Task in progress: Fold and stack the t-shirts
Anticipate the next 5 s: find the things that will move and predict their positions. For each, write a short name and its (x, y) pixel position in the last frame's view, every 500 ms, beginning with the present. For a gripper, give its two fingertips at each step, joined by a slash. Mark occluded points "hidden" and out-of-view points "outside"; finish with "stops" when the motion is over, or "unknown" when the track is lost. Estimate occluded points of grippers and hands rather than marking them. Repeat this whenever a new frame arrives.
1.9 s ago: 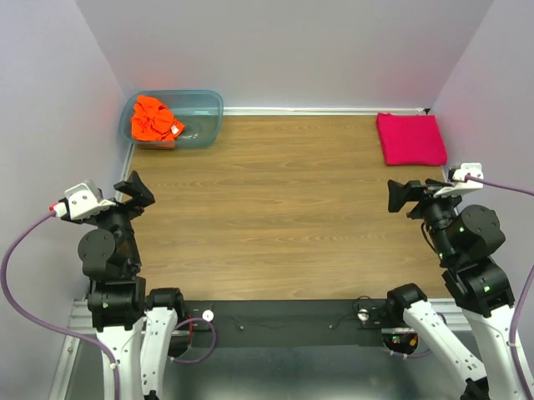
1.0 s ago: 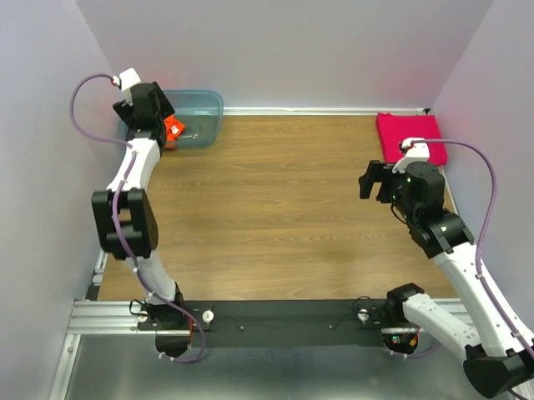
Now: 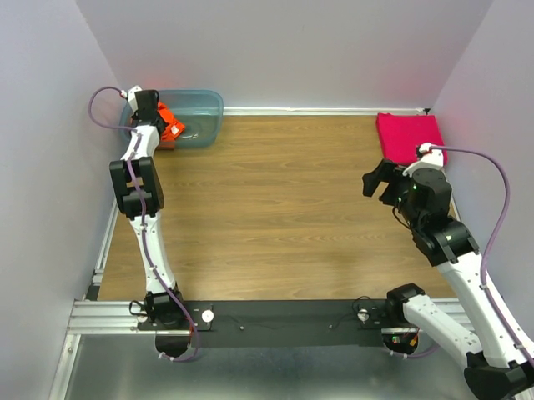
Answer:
orange t-shirt: (156, 120) (203, 110) (251, 100) (282, 132) (246, 267) (244, 265) (244, 265) (251, 257) (283, 221) (299, 210) (299, 210)
robot's left gripper: (155, 128)/(155, 128) (150, 99)/(150, 99) (194, 19)/(194, 19) (219, 46)/(219, 46) (213, 156)/(235, 154) (203, 176)/(224, 170) (214, 218)/(228, 211) (218, 212)/(229, 206) (218, 196)/(228, 192) (214, 178)/(233, 171) (227, 229)/(236, 227)
robot's right gripper: (366, 175)/(394, 181) (372, 177)/(399, 183) (374, 181)/(402, 186) (377, 185)/(405, 187) (355, 194)/(380, 193) (323, 227)/(343, 226) (292, 272)/(298, 269) (284, 270)/(284, 270) (351, 183)/(351, 183) (350, 170)/(371, 170) (354, 195)/(379, 199)

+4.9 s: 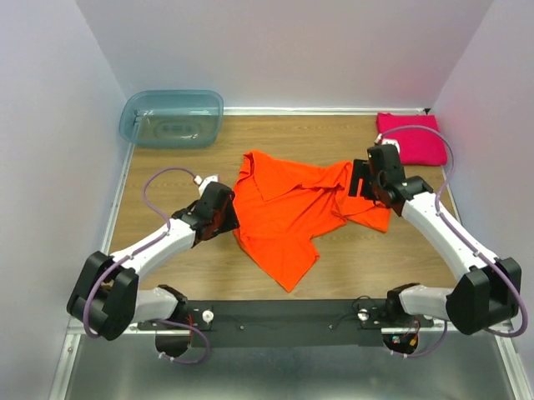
orange t-shirt: (299, 210) (299, 210) (285, 202) (276, 196) (277, 197) (277, 197) (277, 193) (278, 189) stops
robot's left gripper: (225, 225)/(237, 222) (236, 229)/(239, 229) (201, 204)/(201, 204) (183, 195)/(183, 195) (176, 194)/(191, 187) (201, 218)/(208, 215) (210, 202)/(214, 200) (199, 198)/(213, 192) (206, 236)/(221, 230) (215, 240)/(227, 236) (223, 234)/(223, 234)
robot's right gripper: (354, 188)/(379, 192) (354, 202)/(378, 207) (362, 212)/(378, 217) (367, 214)/(375, 218) (373, 199)/(387, 207) (375, 217)/(386, 223) (371, 214)/(378, 218) (373, 196)/(384, 202) (371, 205)/(391, 215) stops

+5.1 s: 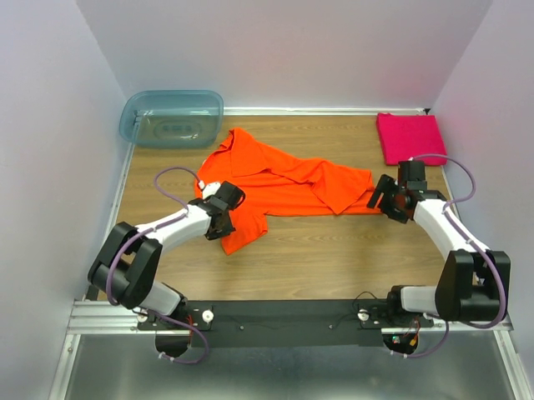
orange t-shirt: (278, 187) (277, 188) (277, 188) (277, 188) (278, 182) (282, 151) (260, 129) (155, 191) (105, 200) (230, 153) (287, 196)
robot's left gripper: (223, 234)/(223, 234) (220, 236)/(220, 236) (219, 235)/(219, 235) (218, 234)/(218, 234) (218, 229)/(218, 229) (193, 156)/(193, 156) (115, 62)/(115, 62) (17, 115)/(17, 115) (113, 72)/(113, 72) (200, 54)/(200, 54) (222, 138)/(222, 138)
robot's right gripper: (369, 205)/(389, 215) (371, 215)/(386, 223) (373, 208)/(387, 216) (379, 208)/(386, 212) (380, 211)/(380, 211) (395, 153)/(395, 153) (434, 75)/(434, 75) (487, 105)/(487, 105) (422, 118)/(422, 118) (377, 142)/(402, 145) (351, 180)/(369, 184)

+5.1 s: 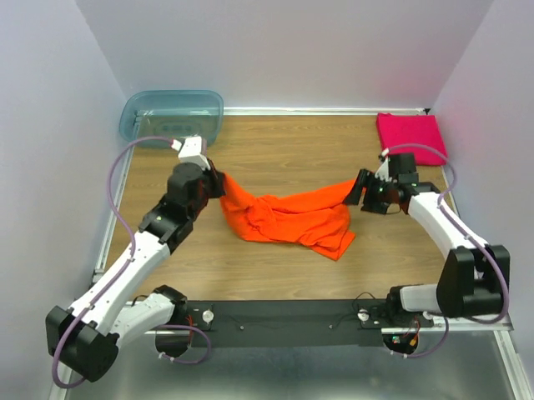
orange t-shirt: (294, 216) (292, 217) (292, 217) (292, 217) (290, 195) (301, 199) (310, 209) (307, 209) (307, 208) (307, 208) (303, 206)
robot's left gripper: (223, 174)/(223, 174) (218, 188)/(218, 188) (216, 188)/(216, 188) (215, 188)/(215, 188) (193, 151)/(193, 151) (214, 179)/(214, 179) (228, 200)/(228, 200) (218, 189)/(218, 189) (212, 190)/(212, 190) (212, 190)/(212, 190) (206, 173)/(206, 173)
robot's right gripper: (344, 201)/(360, 207) (336, 224)/(348, 231) (335, 218)/(345, 224) (337, 214)/(338, 214) (351, 153)/(351, 153) (391, 167)/(391, 167) (383, 206)/(383, 206) (369, 180)/(383, 182) (378, 210)/(396, 220) (368, 224)/(378, 234) (377, 219)/(377, 219)

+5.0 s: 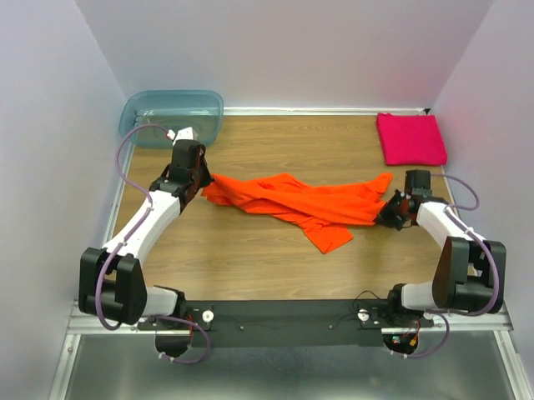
orange t-shirt: (303, 206) (305, 208) (306, 209) (304, 201) (301, 192) (299, 183) stops
robot's left gripper: (206, 175)/(206, 175) (207, 198)/(207, 198) (211, 185)/(211, 185) (209, 187)/(209, 187) stops
robot's right gripper: (376, 221)/(376, 221) (389, 229)/(389, 229) (381, 213)/(392, 218) (371, 218)/(374, 220) (366, 173)/(375, 178) (372, 193)/(383, 199) (365, 197)/(374, 203) (358, 167)/(367, 174) (374, 186)/(385, 194) (363, 187)/(377, 197) (357, 196)/(365, 203)

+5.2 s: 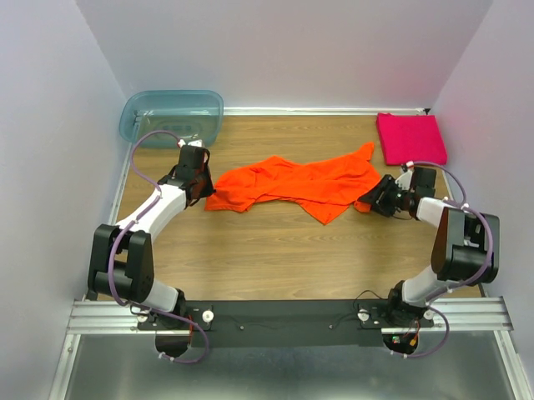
orange t-shirt: (299, 183) (299, 183) (299, 183) (299, 183) (298, 182) (297, 181) (293, 149) (276, 143) (259, 204) (270, 204) (281, 204)
robot's left gripper: (209, 190)/(209, 190) (209, 189)/(209, 189) (209, 190)/(209, 190) (208, 191)/(208, 191) (208, 191)/(208, 191) (207, 190)/(207, 190) (177, 86)/(177, 86) (91, 97)/(91, 97) (91, 108)/(91, 108) (192, 147)/(192, 147) (209, 138)/(209, 138)
robot's right gripper: (359, 199)/(366, 206) (369, 204)/(374, 208) (367, 210)/(373, 215) (365, 209)/(371, 214) (366, 209)/(369, 212) (371, 210)/(371, 210) (416, 116)/(416, 116) (444, 91)/(444, 91) (452, 118)/(452, 118) (382, 170)/(382, 170) (379, 159)/(379, 159)

